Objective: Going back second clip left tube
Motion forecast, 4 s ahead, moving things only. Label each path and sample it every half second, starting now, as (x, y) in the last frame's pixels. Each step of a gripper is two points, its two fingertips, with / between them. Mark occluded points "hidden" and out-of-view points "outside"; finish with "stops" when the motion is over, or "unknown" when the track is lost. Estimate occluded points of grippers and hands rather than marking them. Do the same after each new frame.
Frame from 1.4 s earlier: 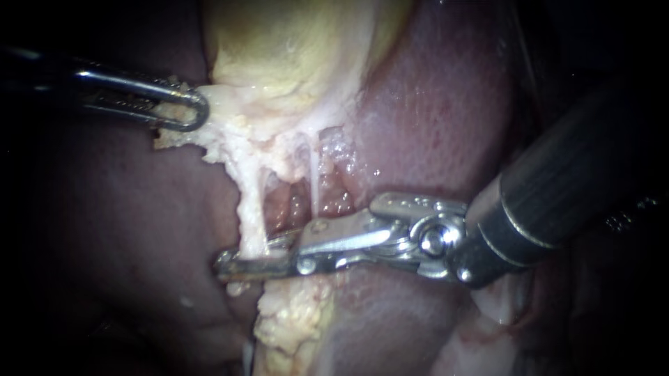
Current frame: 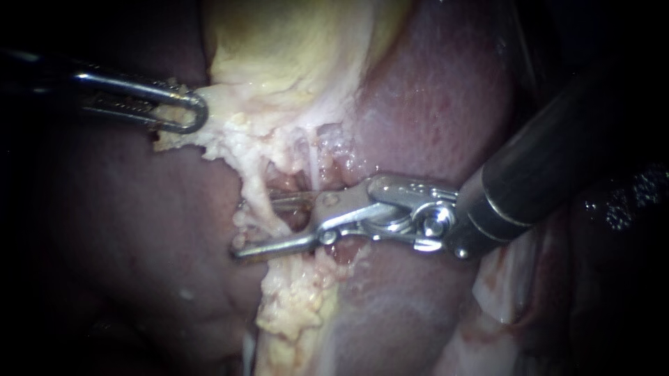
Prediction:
white surgical clip: (263, 229) (284, 235) (286, 237) (263, 241) (263, 233) (265, 236) (267, 236) (270, 238) (286, 243)
white surgical clip: (267, 247) (287, 251) (289, 253) (267, 255) (266, 248) (268, 250) (270, 251) (272, 253) (286, 258)
thick white tube: (262, 211) (271, 211) (268, 212) (255, 214) (257, 211) (258, 212) (259, 213) (262, 214) (284, 217)
thin pale tube: (315, 196) (319, 197) (318, 198) (316, 198) (315, 197) (317, 198) (317, 198) (320, 200) (333, 203)
yellow gallbladder: (299, 56) (298, 57) (298, 58) (298, 59) (299, 59) (298, 59) (298, 59) (301, 60) (313, 63)
left gripper: (206, 110)/(202, 116) (204, 111)/(199, 117) (203, 112)/(199, 118) (204, 113)/(200, 119) (206, 113)/(202, 119) (204, 113)/(200, 120) (203, 114)/(199, 120) (210, 115)/(206, 121) (250, 126)/(245, 133)
right gripper: (241, 207)/(232, 254) (275, 207)/(264, 261) (275, 213)/(267, 272) (232, 226)/(232, 286) (238, 211)/(235, 266) (295, 206)/(297, 267) (362, 196)/(367, 264) (391, 185)/(396, 254) (393, 185)/(397, 253)

